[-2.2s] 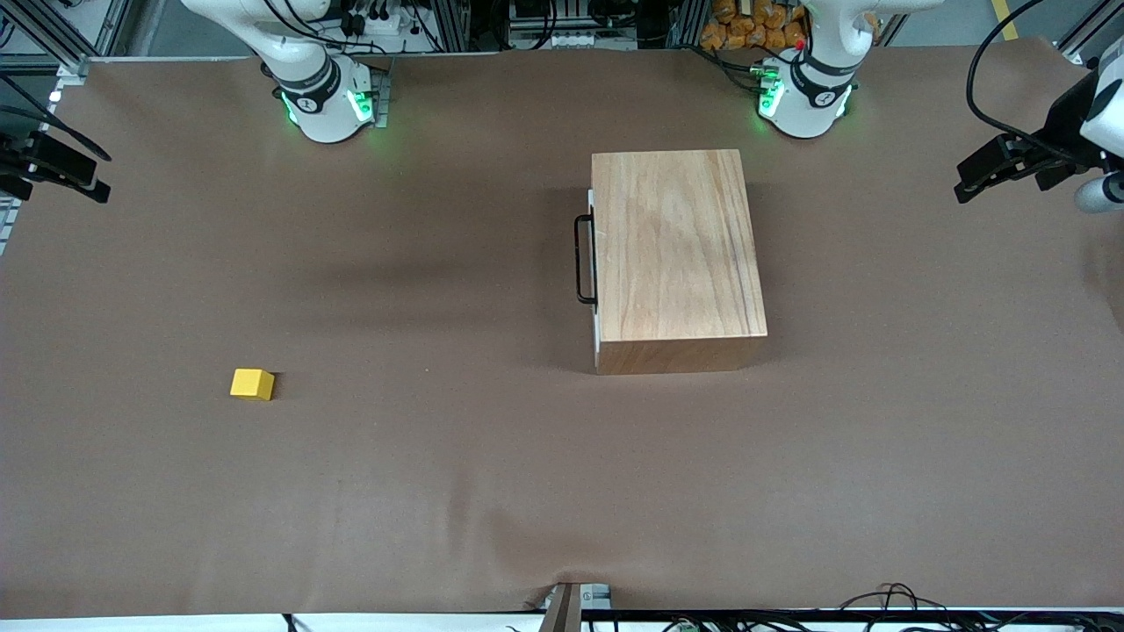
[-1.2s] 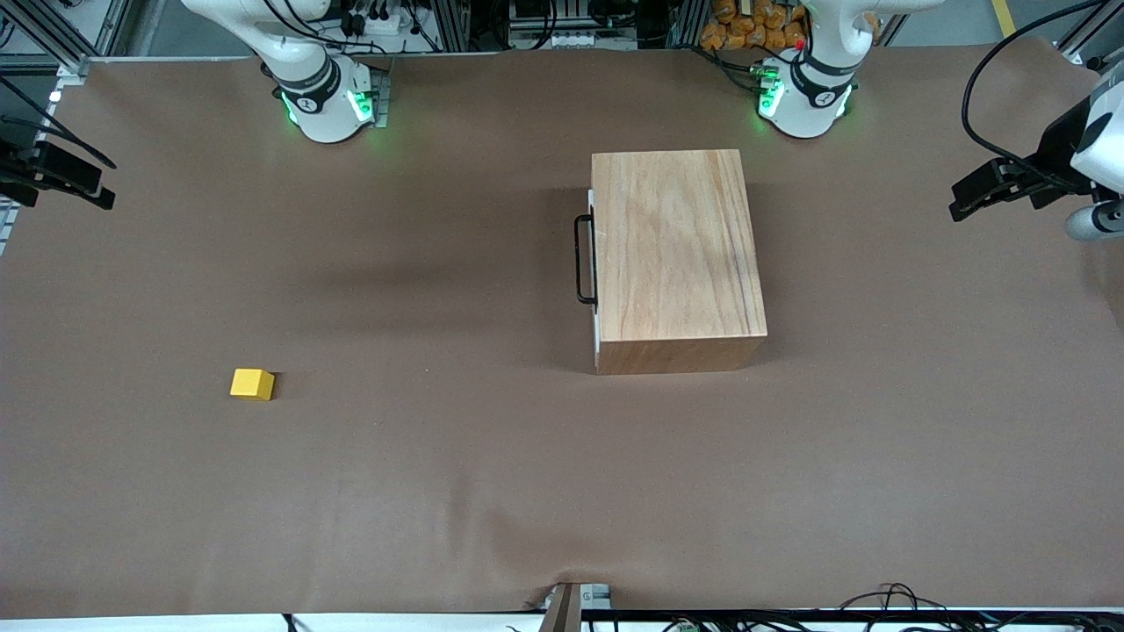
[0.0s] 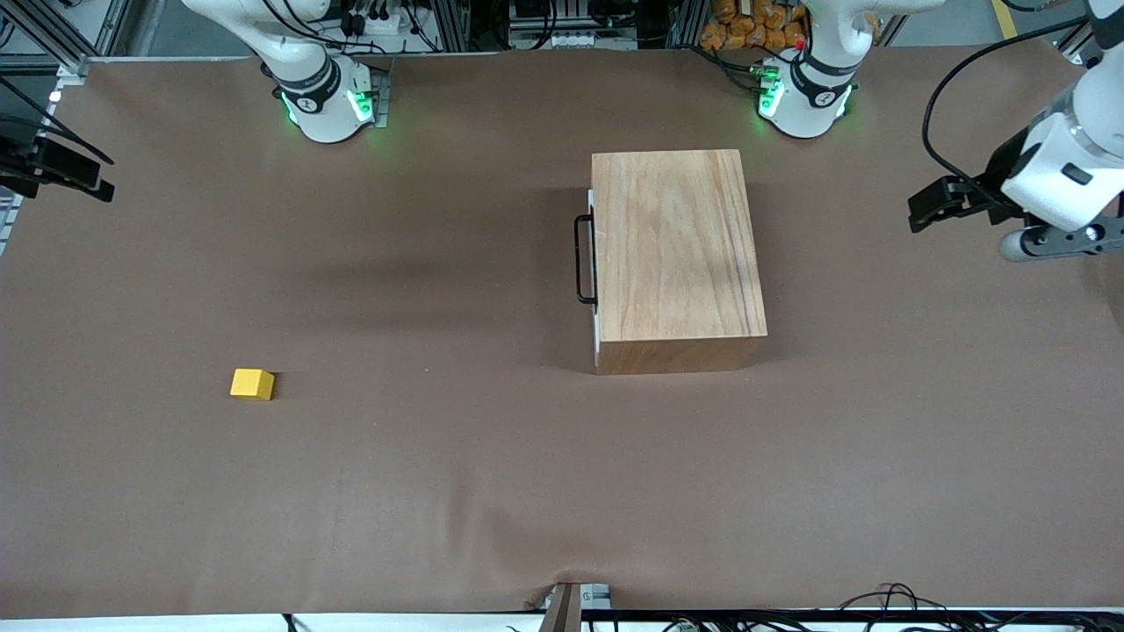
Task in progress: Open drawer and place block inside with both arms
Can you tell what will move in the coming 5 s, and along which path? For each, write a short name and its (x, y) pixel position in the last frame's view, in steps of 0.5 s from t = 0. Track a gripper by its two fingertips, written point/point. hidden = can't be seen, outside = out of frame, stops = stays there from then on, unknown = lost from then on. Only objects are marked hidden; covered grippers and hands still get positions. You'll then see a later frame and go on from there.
wooden drawer with black handle: (662, 260) (662, 260) (662, 260) (662, 260) (662, 260) (662, 260) (662, 260) (662, 260) (658, 260) (647, 260) (638, 260)
robot's left gripper: (914, 226)/(987, 217) (830, 237)/(904, 237) (724, 257)/(793, 254) (627, 263)/(690, 256) (553, 268)/(611, 259) (527, 272)/(578, 259) (535, 273)/(581, 258) (540, 273)/(585, 259) (532, 271)/(577, 259) (512, 272)/(558, 263) (503, 272)/(550, 264)
robot's right gripper: (39, 191)/(109, 194) (41, 191)/(111, 194) (41, 190)/(111, 193) (42, 190)/(112, 193) (42, 190)/(112, 193) (40, 190)/(110, 194) (37, 192)/(105, 197) (24, 195)/(91, 202) (38, 232)/(102, 238) (88, 283)/(146, 289) (132, 315)/(185, 320)

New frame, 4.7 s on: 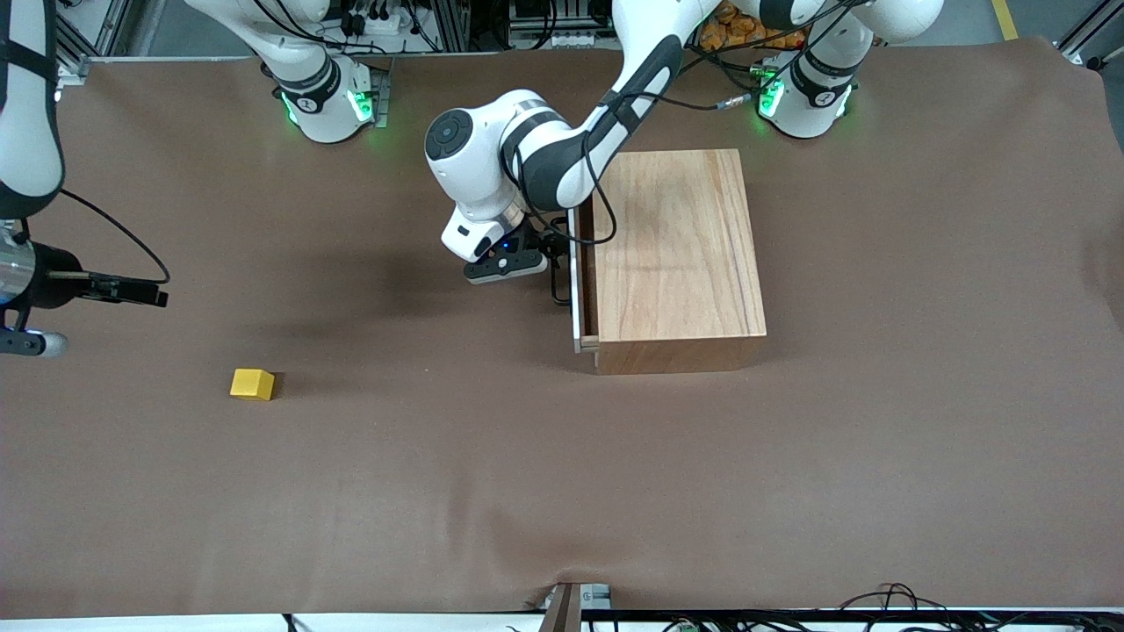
yellow block: (253, 384) (253, 384) (253, 384) (253, 384) (253, 384) (222, 391) (189, 398) (131, 399) (81, 362) (197, 333) (371, 303)
wooden drawer with black handle: (643, 260) (635, 260) (628, 260) (618, 261) (605, 262) (594, 262) (583, 262) stops
robot's left gripper: (507, 272)/(554, 263) (499, 273)/(546, 264) (492, 272)/(540, 265) (481, 271)/(529, 265) (467, 271)/(515, 265) (459, 273)/(508, 268) (445, 267)/(494, 264) (443, 254)/(496, 249) (572, 246)/(637, 229) (736, 259)/(808, 245) (823, 224)/(895, 211)
robot's right gripper: (106, 293)/(161, 299) (162, 330)/(214, 334) (206, 365)/(253, 371) (218, 383)/(261, 390) (229, 382)/(269, 388) (231, 386)/(257, 388) (176, 400)/(205, 391) (114, 413)/(147, 396) (60, 363)/(95, 343) (191, 341)/(223, 325) (338, 305)/(373, 298)

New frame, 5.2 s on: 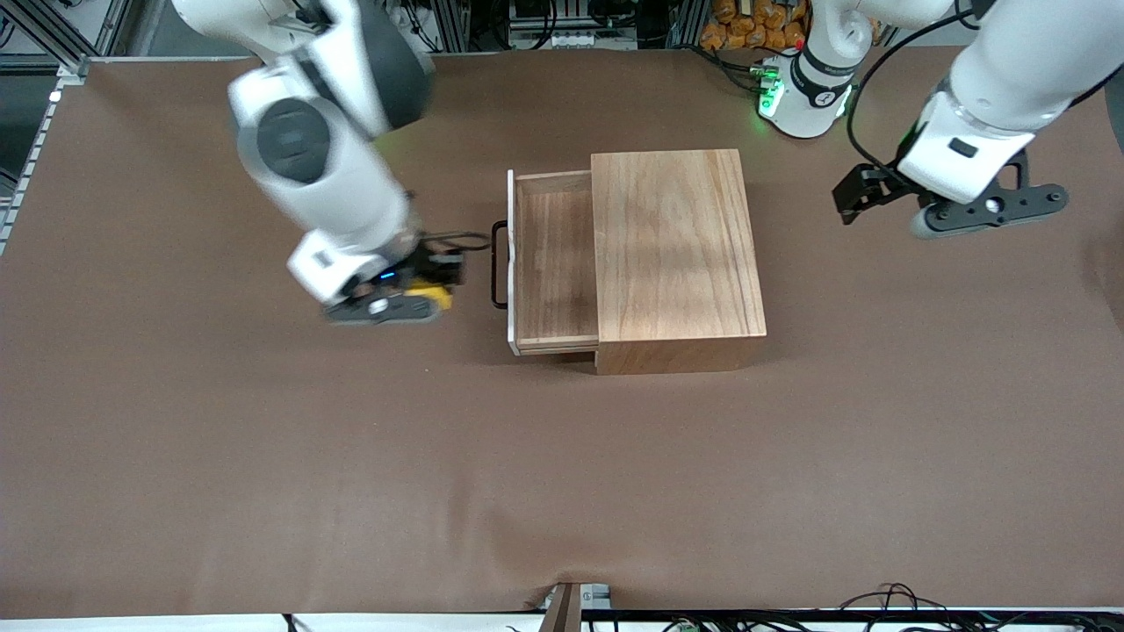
yellow block: (428, 293) hidden hidden hidden (557, 279) stops
robot's left gripper: (844, 219)/(915, 206) (936, 220)/(1010, 214) (959, 217)/(1038, 215) (983, 212)/(1058, 214) (964, 201)/(1039, 202) (971, 199)/(1047, 199) stops
robot's right gripper: (404, 291)/(440, 289) (510, 281)/(543, 281) (545, 279)/(574, 279) (527, 282)/(577, 285) (456, 289)/(512, 301) (289, 313)/(354, 314) (98, 262)/(172, 260) (71, 219)/(141, 214) (63, 198)/(135, 194) stops

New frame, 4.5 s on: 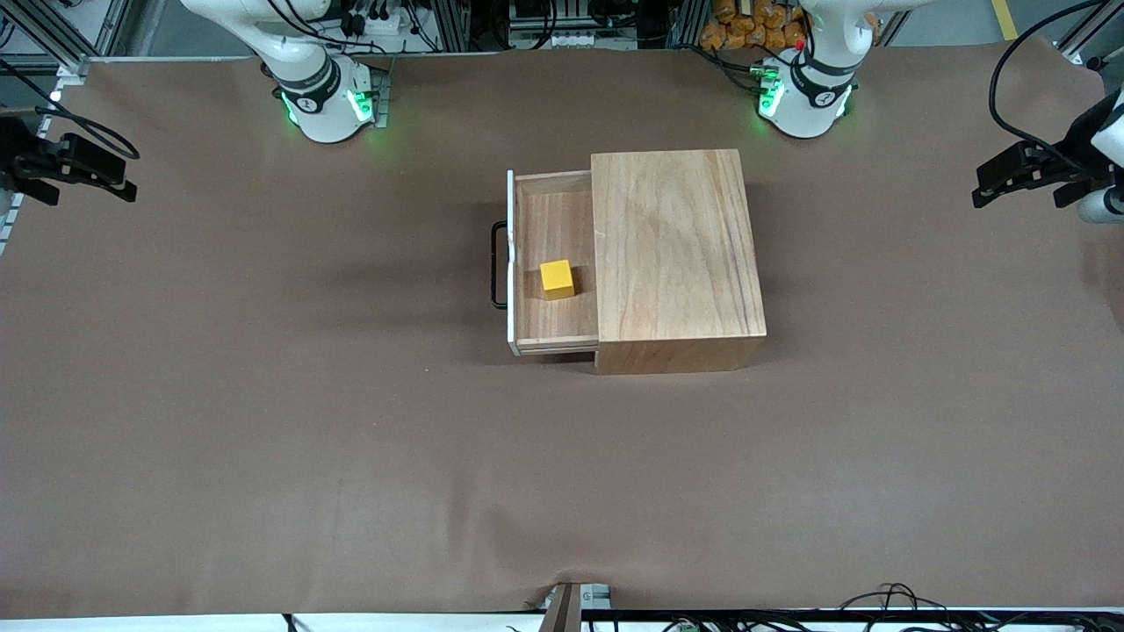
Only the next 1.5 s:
robot's left gripper: (978, 202)/(1054, 200) (978, 202)/(1053, 201) (971, 203)/(1046, 202) (943, 203)/(1019, 201)

